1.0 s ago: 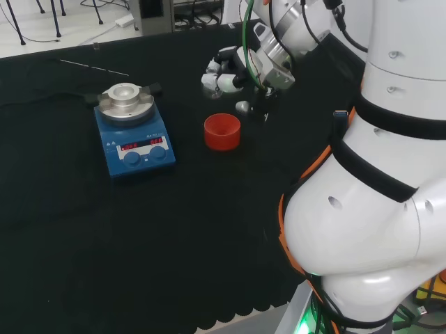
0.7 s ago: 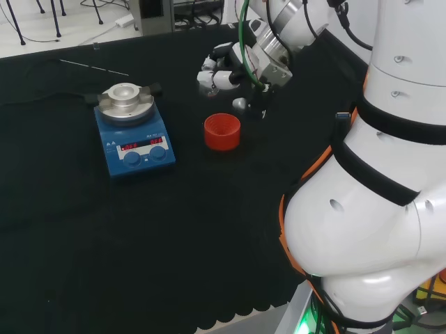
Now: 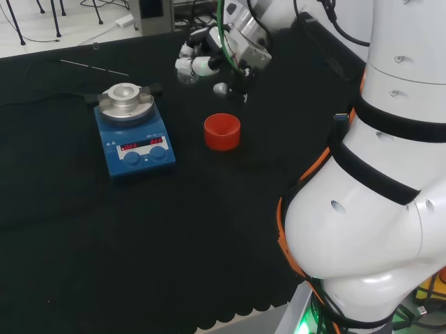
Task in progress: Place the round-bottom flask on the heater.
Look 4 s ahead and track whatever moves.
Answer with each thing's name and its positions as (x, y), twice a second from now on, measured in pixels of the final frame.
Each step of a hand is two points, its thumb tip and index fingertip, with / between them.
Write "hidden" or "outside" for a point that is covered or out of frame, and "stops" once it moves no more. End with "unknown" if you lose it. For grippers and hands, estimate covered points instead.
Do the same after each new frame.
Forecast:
round-bottom glass flask: (187, 71) (164, 61) (145, 61) (130, 65) (123, 73) (122, 79) (123, 83) stops
five-fingered robot hand: (218, 88)/(179, 65) (197, 77)/(157, 56) (178, 73)/(137, 54) (164, 76)/(123, 59) (157, 82)/(115, 68) (155, 86)/(113, 73) (158, 90)/(116, 78) stops

